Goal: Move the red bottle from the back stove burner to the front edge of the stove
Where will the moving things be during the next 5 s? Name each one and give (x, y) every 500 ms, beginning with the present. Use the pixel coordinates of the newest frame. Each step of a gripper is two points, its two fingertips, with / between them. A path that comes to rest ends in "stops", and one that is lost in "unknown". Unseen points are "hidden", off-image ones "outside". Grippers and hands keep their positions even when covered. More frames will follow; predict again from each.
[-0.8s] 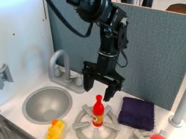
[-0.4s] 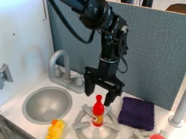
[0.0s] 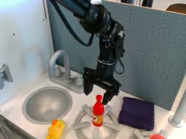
red bottle: (98, 112) (98, 112) (98, 112) (100, 110) (108, 111) (119, 130) (112, 138) stops
black robot gripper: (87, 95)/(104, 104) (85, 98)/(101, 108) (87, 101)/(101, 109) (90, 101)/(99, 107) (96, 102)/(103, 107) (106, 120)/(114, 126) (102, 136)/(109, 138) (100, 137)/(110, 138) (90, 133)/(108, 138) (77, 111)/(96, 121) (61, 97)/(81, 110)

